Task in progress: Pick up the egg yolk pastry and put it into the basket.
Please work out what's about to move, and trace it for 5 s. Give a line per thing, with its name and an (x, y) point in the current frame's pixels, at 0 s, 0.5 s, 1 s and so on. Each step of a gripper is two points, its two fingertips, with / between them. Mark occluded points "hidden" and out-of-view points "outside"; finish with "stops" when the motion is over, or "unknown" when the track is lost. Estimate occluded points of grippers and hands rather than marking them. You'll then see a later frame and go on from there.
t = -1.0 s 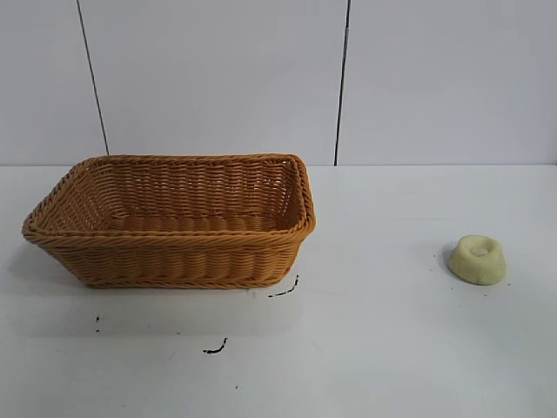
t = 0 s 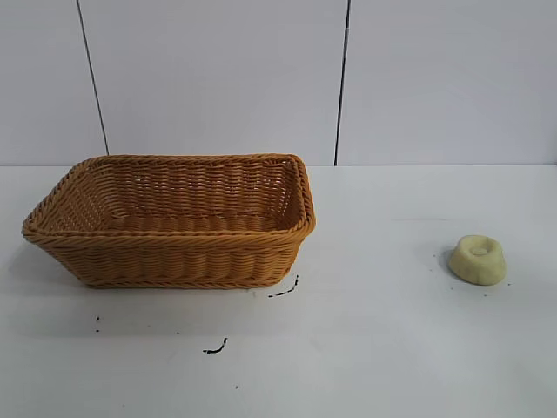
pale yellow egg yolk pastry: (478, 259) (478, 259) (478, 259) (478, 259) (478, 259) (478, 259) (479, 257) (471, 200) (426, 142) (353, 105) (277, 152)
black robot gripper: outside outside (528, 158)/(555, 157) (493, 196)/(544, 196) (458, 235)/(531, 235) (454, 257)/(516, 252) (471, 267)/(500, 255) (465, 210)/(489, 195) (421, 153)/(443, 135) (348, 116)/(370, 98) (273, 165)/(293, 148)

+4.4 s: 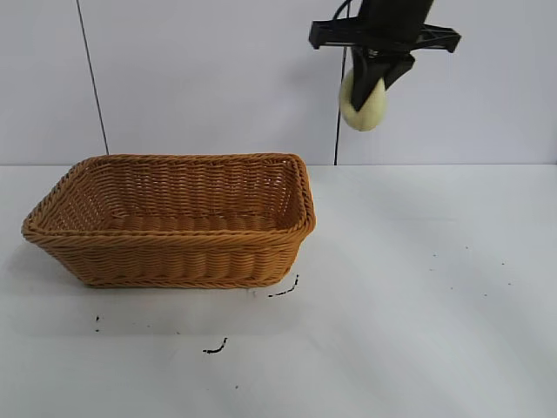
pale yellow egg yolk pastry: (362, 99) (286, 147) (210, 194) (190, 217) (190, 226) stops
black robot gripper: (357, 111)/(379, 92) (282, 160)/(303, 142) (208, 209)/(226, 192) (174, 200)/(226, 180) (189, 139)/(267, 125) (320, 113)/(392, 109) (423, 94)/(500, 97) (464, 93)/(552, 96) outside outside outside

